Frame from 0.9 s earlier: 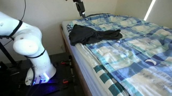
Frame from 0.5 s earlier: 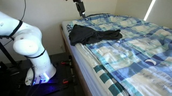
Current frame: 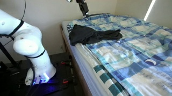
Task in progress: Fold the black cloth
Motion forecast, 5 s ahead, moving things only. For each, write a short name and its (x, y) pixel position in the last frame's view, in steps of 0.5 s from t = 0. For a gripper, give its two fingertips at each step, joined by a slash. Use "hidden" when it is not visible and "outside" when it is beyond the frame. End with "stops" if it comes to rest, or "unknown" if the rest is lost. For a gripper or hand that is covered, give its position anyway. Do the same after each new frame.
black cloth: (91, 35) (91, 35) (91, 35) (91, 35) (91, 35) (91, 35) (91, 35) (91, 35) (91, 34) (91, 33) (92, 31)
gripper: (88, 17)/(85, 16) (98, 22)/(94, 20) (105, 23)/(100, 22) (105, 24)/(101, 22) (109, 30)/(106, 26) (113, 33)/(110, 30) (112, 38)/(110, 35) (112, 39)/(111, 38) (111, 38)/(111, 38) (114, 28)/(113, 27) (113, 15)/(113, 15)

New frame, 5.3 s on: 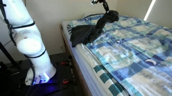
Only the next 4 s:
black cloth: (92, 30) (89, 31) (86, 33) (85, 33) (85, 33) (85, 33) (83, 34) (83, 34) (84, 35)
gripper: (109, 14)/(109, 14) (99, 20)/(99, 20) (94, 22)/(94, 22) (94, 22)/(94, 22) (96, 20)/(96, 20) (88, 24)/(88, 24) (82, 29)/(82, 28) (82, 29)/(82, 29) (82, 23)/(81, 21)

